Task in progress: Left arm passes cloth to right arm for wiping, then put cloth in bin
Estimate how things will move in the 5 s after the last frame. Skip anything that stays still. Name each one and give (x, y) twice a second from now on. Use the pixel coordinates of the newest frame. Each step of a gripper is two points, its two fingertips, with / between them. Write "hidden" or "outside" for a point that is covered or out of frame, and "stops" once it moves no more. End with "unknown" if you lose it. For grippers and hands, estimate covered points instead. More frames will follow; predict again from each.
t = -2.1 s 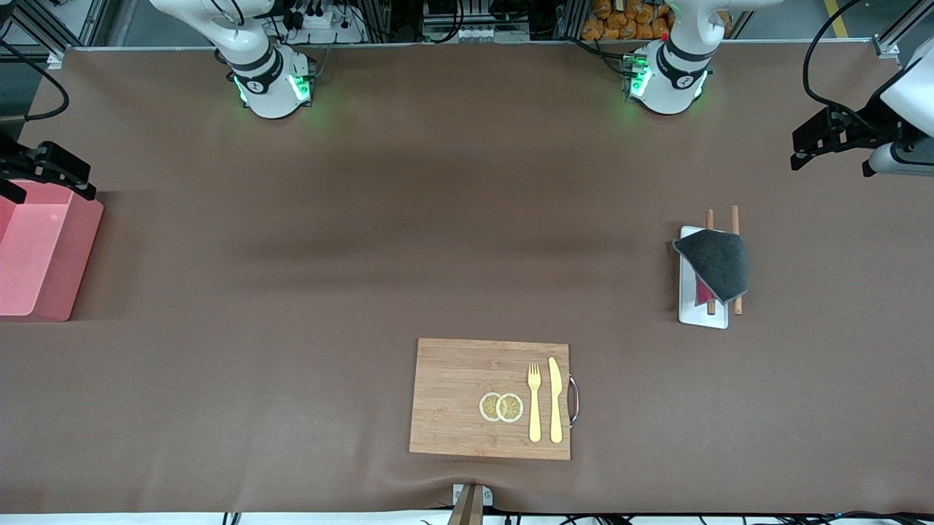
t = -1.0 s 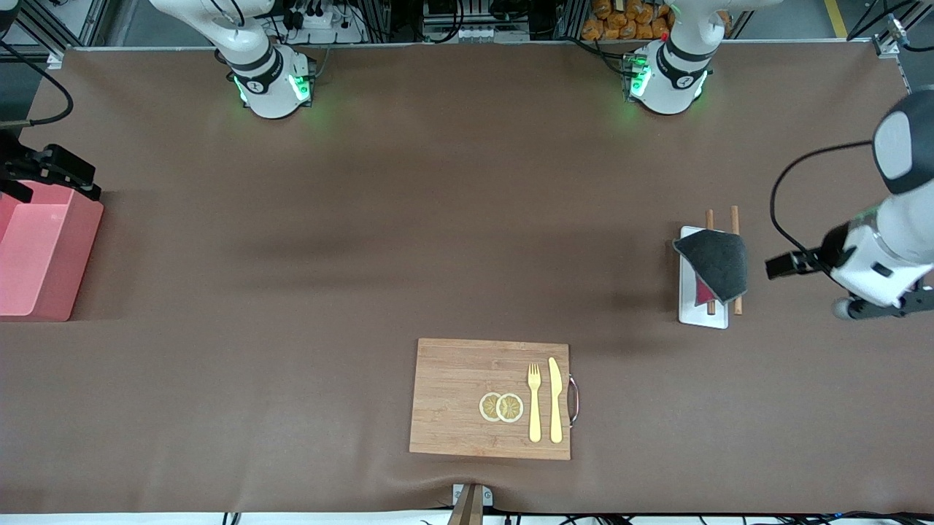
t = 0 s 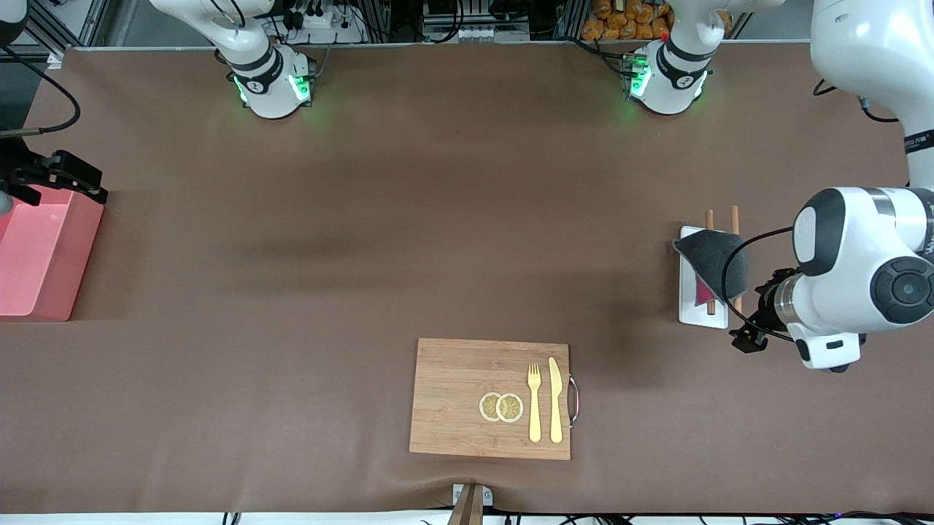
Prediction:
grey and pink cloth: (714, 264) (714, 264) (714, 264) (714, 264) (714, 264) (714, 266) (715, 272) (716, 284) (634, 277) (486, 237) (407, 235)
robot's left gripper: (736, 333)/(759, 293) (739, 319)/(750, 275) (731, 305)/(736, 262) (726, 304)/(728, 263) (723, 303)/(723, 264) (721, 293)/(720, 277) (727, 286)/(727, 285) (733, 268)/(733, 267) (649, 253)/(650, 252) (495, 210)/(496, 209) (405, 206)/(406, 205)
robot's right gripper: (41, 200)/(103, 198) (45, 202)/(106, 200) (47, 204)/(107, 201) (47, 204)/(108, 202) (48, 204)/(108, 202) (48, 204)/(108, 202) (48, 204)/(109, 202) (51, 200)/(111, 200) (112, 176)/(158, 193) (197, 169)/(233, 200) (262, 177)/(291, 214)

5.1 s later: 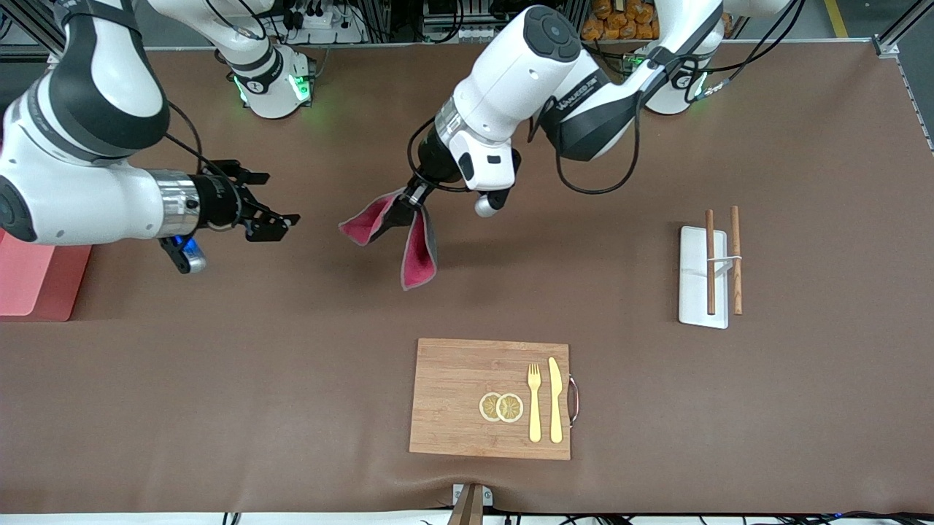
grey and pink cloth: (397, 235) (387, 228) (385, 227) (380, 236) (366, 251) (359, 274) (334, 298) (246, 305) (139, 304) (126, 303) (212, 304)
robot's left gripper: (400, 206)/(400, 205) (378, 196)/(379, 195) (377, 196)/(378, 195) (378, 197)/(378, 196) (380, 217)/(390, 195) (497, 315)/(495, 268) (634, 376)/(624, 325) (729, 356)/(732, 306) (748, 313)/(765, 267) (787, 269)/(822, 236) (793, 220)/(849, 209)
robot's right gripper: (269, 179)/(298, 216) (339, 178)/(362, 220) (370, 194)/(385, 225) (381, 213)/(381, 215) (376, 216)/(377, 217) (356, 260)/(357, 261) (334, 278)/(335, 278) (229, 293)/(230, 294) (113, 296)/(114, 296) (97, 298)/(99, 298) (184, 302)/(185, 302)

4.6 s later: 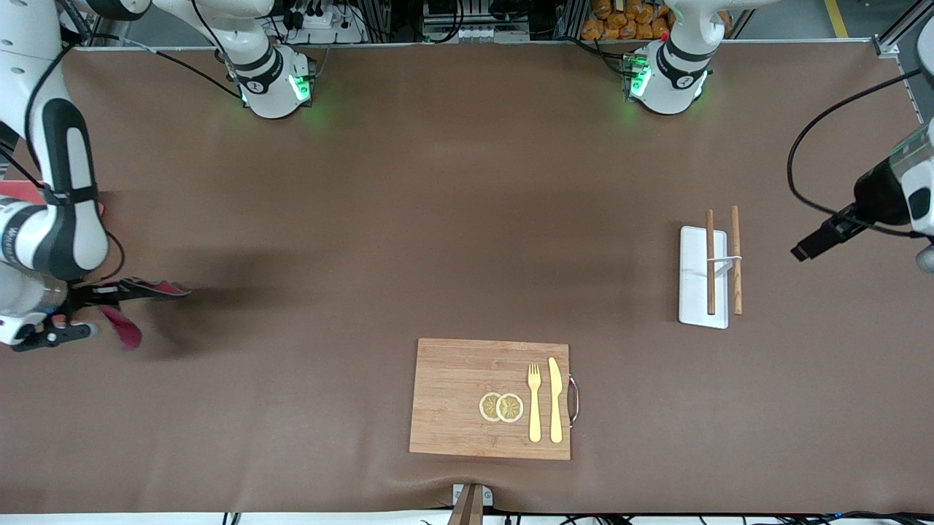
grey and pink cloth: (133, 303) (236, 305) (294, 304) (276, 300) (160, 284) (63, 262) (15, 243) (8, 237) (19, 257) (25, 267) (25, 267)
robot's left gripper: (797, 257)/(838, 227) (785, 211)/(843, 205) (768, 182)/(830, 189) (764, 176)/(826, 183) (773, 175)/(836, 182) (782, 177)/(845, 183) (793, 182)/(857, 187) (793, 182)/(857, 187) (783, 181)/(847, 187) (790, 181)/(855, 187) (792, 180)/(858, 186)
robot's right gripper: (109, 299)/(110, 299) (212, 301)/(214, 301) (302, 290)/(303, 290) (268, 290)/(269, 290) (141, 274)/(142, 274) (25, 250)/(26, 249) outside outside outside outside outside/(20, 277)

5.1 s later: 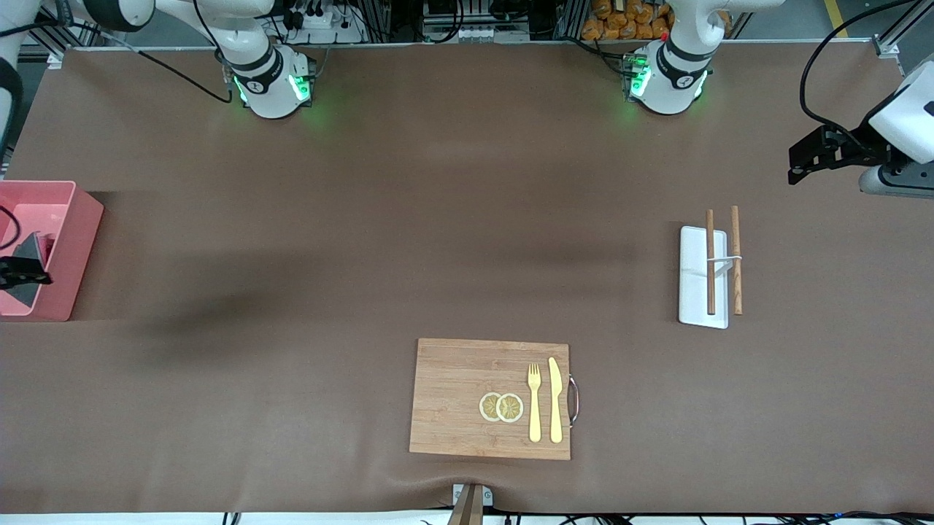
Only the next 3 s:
robot's right gripper: outside/(43, 279) (45, 269)/(99, 262) (35, 187)/(89, 189) (33, 163)/(90, 163) (38, 186)/(99, 185) stops

